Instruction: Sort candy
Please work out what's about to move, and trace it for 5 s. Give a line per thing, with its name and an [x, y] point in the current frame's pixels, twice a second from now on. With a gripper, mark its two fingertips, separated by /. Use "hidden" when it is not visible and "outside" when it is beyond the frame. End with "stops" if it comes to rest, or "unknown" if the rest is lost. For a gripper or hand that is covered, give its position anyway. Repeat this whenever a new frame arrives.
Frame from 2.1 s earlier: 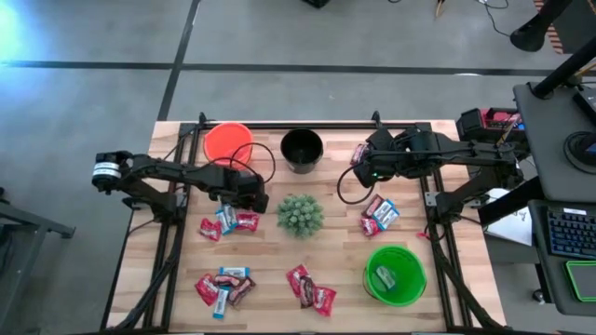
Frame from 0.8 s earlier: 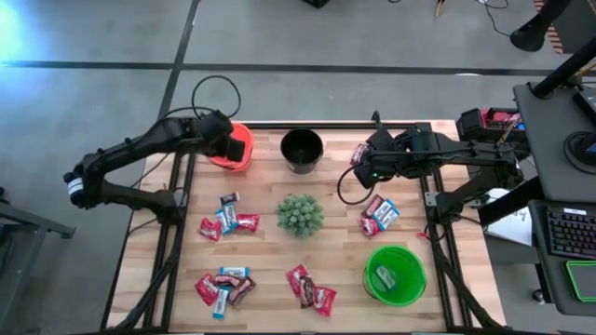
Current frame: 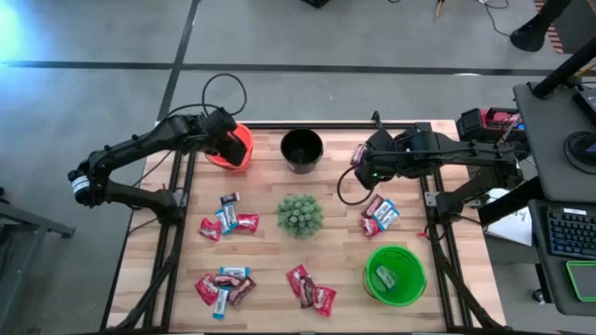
robot's right gripper: [371, 160]/[381, 152] [371, 165]/[381, 160] [376, 161]/[387, 158] [374, 156]/[385, 155] [372, 153]/[381, 154] [373, 154]/[382, 154] [369, 156]/[378, 156] [366, 146]/[373, 146] [369, 149]/[379, 149] stops

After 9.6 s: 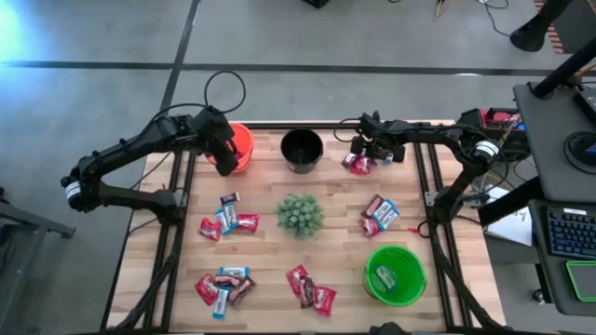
brown candy bar: [372, 156] [371, 154] [368, 151] [356, 140] [337, 126] [314, 129] [304, 134] [303, 137] [302, 153] [302, 159] [302, 159]
robot's left gripper: [228, 146]/[232, 152] [228, 146]/[232, 152] [228, 146]/[232, 152] [228, 145]/[233, 151] [232, 142]/[236, 148] [231, 120]/[235, 127] [222, 117]/[227, 124] [222, 111]/[228, 118] [227, 112]/[233, 118] [228, 114]/[235, 122] [223, 142]/[228, 152]
robot's right gripper: [371, 154]/[372, 154] [370, 154]/[370, 154] [371, 150]/[371, 150] [356, 136]/[357, 136] [336, 126]/[336, 126] [311, 132]/[311, 132] [306, 138]/[306, 138] [307, 138]/[307, 138] [304, 143]/[307, 141] [304, 142]/[309, 139] [319, 142]/[324, 139]

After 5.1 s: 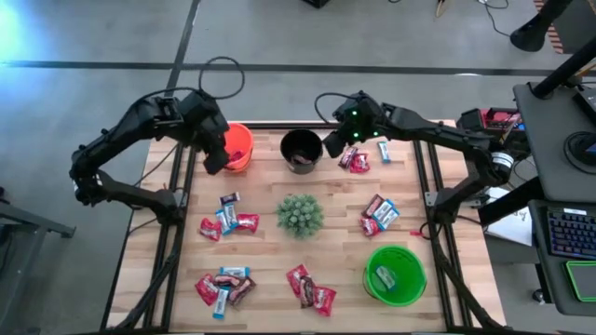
robot's left gripper: [224, 146]/[229, 156] [227, 176]/[229, 186] [234, 195]/[234, 206] [239, 208]/[239, 219] [234, 234]/[234, 245] [215, 250]/[219, 261] [213, 264]/[219, 273] [215, 277]/[218, 288] [222, 273]/[223, 285] stops
robot's right gripper: [323, 141]/[328, 137] [342, 132]/[347, 128] [351, 127]/[356, 124] [353, 130]/[358, 128] [353, 130]/[359, 128] [355, 132]/[360, 130] [361, 142]/[367, 138] stops

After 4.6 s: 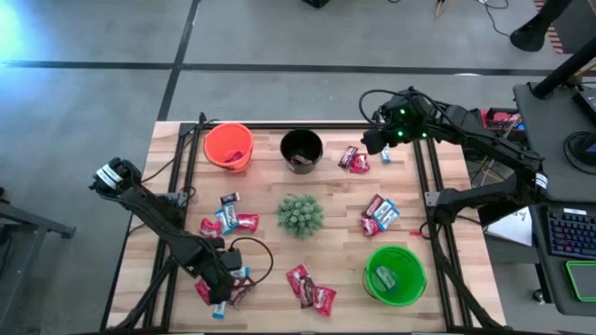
brown candy bar: [228, 280] [228, 280] [228, 280] [229, 280] [232, 278] [248, 265] [268, 236] [278, 197] [280, 162] [281, 140] [282, 118]
robot's left gripper: [227, 271]/[228, 282] [224, 270]/[226, 282] [222, 273]/[224, 282] [225, 281]/[225, 282] [227, 276]/[227, 276] [241, 267]/[241, 267] [260, 232]/[260, 232] [277, 187]/[277, 188] [274, 161]/[274, 161] [276, 139]/[276, 139] [275, 117]/[275, 117]
robot's right gripper: [361, 141]/[367, 139] [361, 141]/[367, 139] [361, 142]/[367, 139] [361, 142]/[367, 139] [361, 142]/[367, 139] [361, 146]/[367, 143] [370, 154]/[375, 151] [370, 155]/[375, 150] [361, 150]/[365, 144] [336, 136]/[340, 131] [321, 116]/[326, 113]

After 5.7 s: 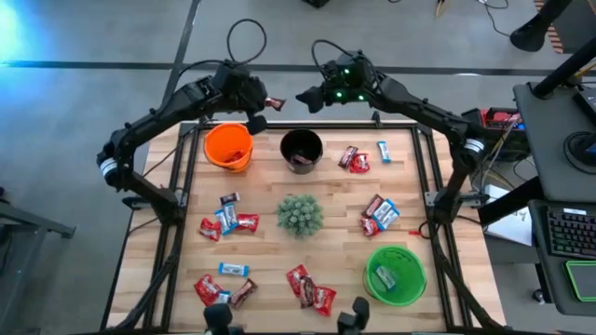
brown candy bar: [273, 102] [269, 81] [270, 76] [273, 76] [275, 79] [277, 79] [280, 81] [284, 86] [297, 105] [304, 129] [305, 139]
robot's left gripper: [266, 100]/[266, 100] [263, 78]/[263, 78] [262, 72]/[262, 72] [269, 77]/[269, 77] [275, 78]/[275, 78] [277, 78]/[277, 78] [277, 76]/[278, 76] [274, 75]/[277, 81] [267, 71]/[271, 78] [268, 76]/[271, 84] [260, 67]/[265, 74]
robot's right gripper: [297, 97]/[304, 94] [300, 77]/[307, 75] [303, 70]/[309, 68] [289, 77]/[293, 75] [285, 78]/[290, 76] [283, 78]/[287, 77] [285, 79]/[285, 78] [286, 81]/[286, 81] [300, 105]/[300, 105] [309, 132]/[310, 132] [309, 142]/[310, 141]

